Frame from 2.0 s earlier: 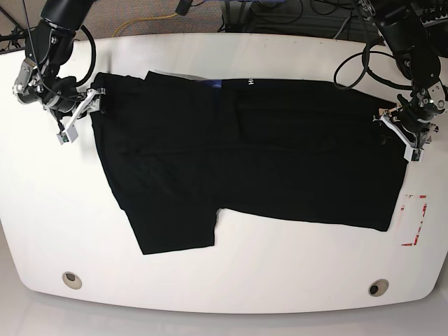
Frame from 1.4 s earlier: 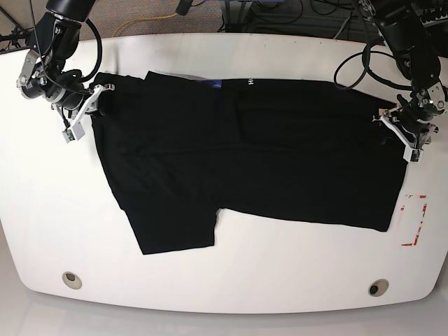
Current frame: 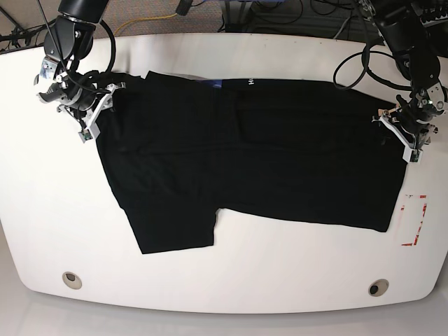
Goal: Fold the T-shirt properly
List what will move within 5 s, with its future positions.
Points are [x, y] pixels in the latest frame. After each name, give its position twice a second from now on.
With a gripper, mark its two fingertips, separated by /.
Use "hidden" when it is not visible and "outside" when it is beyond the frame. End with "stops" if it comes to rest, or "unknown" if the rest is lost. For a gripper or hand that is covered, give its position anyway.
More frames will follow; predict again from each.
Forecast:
robot's right gripper: [119, 110]/[105, 114] [117, 111]/[107, 114] [114, 117]/[104, 120] [111, 117]/[109, 118] [112, 110]/[111, 110] [124, 111]/[114, 114] [124, 129]/[115, 131] [133, 141]/[111, 146] [147, 144]/[136, 146] [133, 142]/[133, 142] [125, 98]/[124, 98]

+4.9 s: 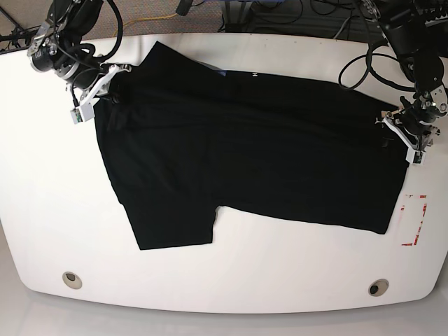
black T-shirt: [243, 150] [247, 148] [247, 147] [247, 147] [247, 147] [243, 137] [238, 124] [234, 113] stops
robot's left gripper: [405, 151]/[385, 148] [410, 150]/[389, 147] [421, 163]/[401, 162] [418, 160]/[398, 159] [417, 151]/[399, 151] [410, 148]/[403, 147] [407, 108]/[396, 105] [415, 92]/[394, 87] [432, 124]/[410, 121] [433, 159]/[412, 158] [421, 177]/[400, 177]
robot's right gripper: [125, 105]/[125, 105] [127, 98]/[126, 98] [125, 94]/[106, 96] [134, 86]/[116, 89] [119, 80]/[99, 82] [116, 87]/[113, 87] [93, 75]/[90, 75] [97, 75]/[75, 81] [96, 103]/[73, 108] [100, 150]/[78, 153] [112, 187]/[93, 187]

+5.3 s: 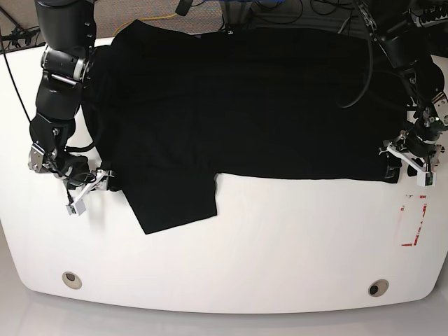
black T-shirt: [237, 113] [237, 113] [237, 113] [237, 113] [238, 114] [239, 115] [240, 116] [242, 117] [244, 120] [240, 109] [235, 99]
robot's left gripper: [413, 178]/[393, 179] [431, 181]/[413, 188] [416, 180]/[396, 186] [394, 185]/[380, 186] [388, 185]/[387, 185] [396, 194]/[395, 194] [394, 186]/[393, 186] [394, 186]/[393, 186] [410, 203]/[409, 203] [402, 178]/[401, 178] [398, 148]/[397, 148]
robot's right gripper: [118, 190]/[100, 189] [145, 195]/[129, 194] [143, 192]/[136, 192] [142, 194]/[136, 193] [132, 211]/[132, 211] [124, 209]/[112, 210] [134, 188]/[120, 189] [137, 189]/[136, 189] [120, 202]/[120, 202] [103, 175]/[102, 175] [107, 121]/[107, 121]

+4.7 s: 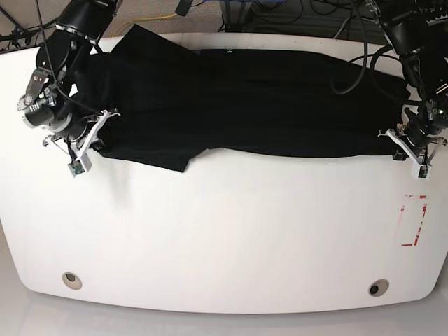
black T-shirt: [236, 102] [235, 97] [234, 94] [234, 94] [234, 94] [234, 94] [239, 91] [239, 91] [239, 91] [239, 91] [234, 92]
robot's left gripper: [400, 163]/[399, 163] [400, 142]/[400, 142] [411, 140]/[389, 136] [406, 152]/[383, 147] [402, 137]/[379, 133] [401, 137]/[378, 133] [400, 137]/[378, 133] [404, 140]/[383, 140] [425, 139]/[407, 145] [410, 121]/[391, 124] [390, 115]/[388, 115]
robot's right gripper: [103, 146]/[102, 146] [110, 113]/[109, 114] [107, 120]/[78, 127] [129, 158]/[105, 163] [137, 151]/[121, 154] [127, 159]/[126, 160] [123, 109]/[122, 109] [110, 89]/[88, 91] [142, 96]/[123, 103] [150, 87]/[128, 94] [157, 92]/[137, 97]

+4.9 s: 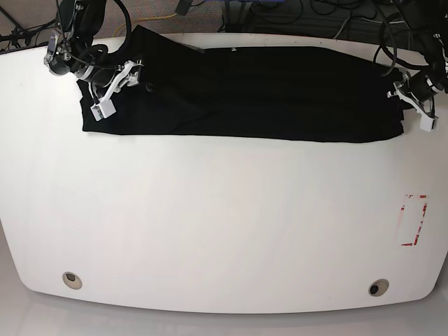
black T-shirt: [237, 91] [222, 97] [209, 100] [204, 100] [206, 101] stops
robot's left gripper: [390, 116]/[387, 116] [371, 126]/[367, 125] [304, 135]/[300, 134] [273, 129]/[268, 126] [247, 135]/[229, 118] [276, 157]/[257, 141] [320, 148]/[301, 133] [350, 122]/[331, 109] [373, 117]/[353, 106] [384, 117]/[364, 109] [383, 116]/[363, 107]
robot's right gripper: [158, 90]/[137, 96] [158, 98]/[138, 102] [158, 99]/[139, 103] [158, 99]/[139, 103] [166, 99]/[146, 104] [166, 101]/[147, 106] [165, 102]/[143, 110] [209, 114]/[188, 129] [247, 113]/[228, 129] [248, 117]/[248, 118] [239, 149]/[239, 150]

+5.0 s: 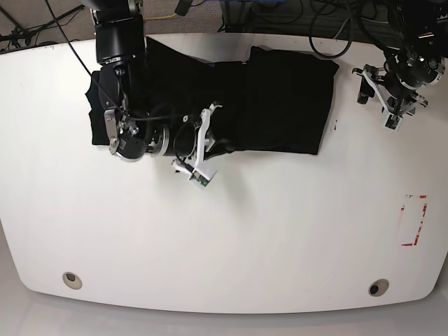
black T-shirt: [209, 102] [208, 103] [209, 102] [209, 102] [208, 104] [208, 104] [204, 106] [213, 131] [219, 138] [225, 137] [228, 136]
robot's left gripper: [383, 116]/[363, 107] [380, 113]/[360, 105] [350, 139]/[328, 129] [313, 122]/[293, 111] [310, 122]/[291, 111] [310, 122]/[291, 111] [309, 122]/[290, 111] [280, 132]/[261, 124] [268, 138]/[249, 131] [276, 141]/[256, 134] [378, 160]/[357, 159]
robot's right gripper: [239, 149]/[239, 150] [228, 153]/[221, 161] [168, 151]/[148, 161] [89, 142]/[68, 142] [101, 114]/[83, 111] [129, 118]/[112, 117] [113, 121]/[111, 121] [155, 145]/[152, 147] [213, 163]/[210, 165] [248, 152]/[237, 162] [280, 140]/[259, 163]

